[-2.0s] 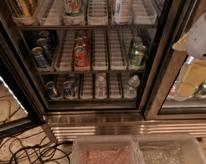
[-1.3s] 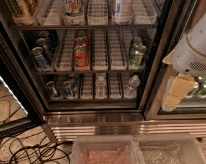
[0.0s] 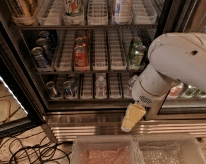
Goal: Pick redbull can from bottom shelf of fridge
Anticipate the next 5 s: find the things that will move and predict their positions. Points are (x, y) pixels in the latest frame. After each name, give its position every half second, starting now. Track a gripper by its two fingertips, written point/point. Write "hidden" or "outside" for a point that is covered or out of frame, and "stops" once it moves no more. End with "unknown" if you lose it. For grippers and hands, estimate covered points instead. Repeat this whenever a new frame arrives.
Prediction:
robot gripper with yellow fingers: (125, 130)/(133, 89) (115, 135)/(124, 96) (96, 141)/(109, 104) (91, 142)/(104, 106) (83, 140)/(98, 107) (74, 138)/(91, 106) (65, 136)/(84, 106) (62, 137)/(80, 108) (56, 135)/(74, 108) (55, 132)/(74, 106) (54, 132)/(73, 107)

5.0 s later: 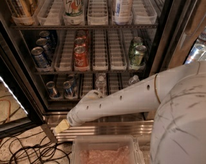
robot gripper with yellow fingers: (54, 132)/(73, 107) (51, 125)/(72, 103) (47, 117)/(71, 100) (46, 111)/(71, 96) (45, 104)/(71, 93) (43, 102)/(70, 93) (42, 101)/(69, 92) (41, 100)/(68, 92) (41, 99)/(68, 92) (41, 98)/(68, 91) (41, 96)/(68, 89)

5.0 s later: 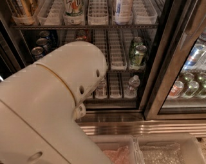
robot gripper with yellow fingers: (41, 96)/(68, 89) (41, 94)/(67, 88) (41, 92)/(67, 86) (41, 91)/(66, 86) (42, 90)/(65, 85) (44, 88)/(61, 85) (47, 87)/(58, 86) (47, 87)/(57, 85) (47, 87)/(57, 85) (47, 86)/(57, 85) (45, 86)/(56, 84)

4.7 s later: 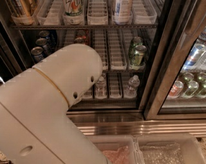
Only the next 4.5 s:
blue and silver Red Bull can: hidden hidden hidden hidden (47, 99) (47, 110) (54, 115) (67, 119) (96, 128) (105, 135)
robot gripper with yellow fingers: (46, 86)/(57, 84) (45, 87)/(56, 84) (44, 89)/(55, 86) (42, 94)/(54, 90) (40, 100)/(53, 95) (39, 111)/(53, 107) (46, 116)/(60, 112) (60, 119)/(74, 117) (89, 127)/(103, 128) (98, 132)/(112, 135)

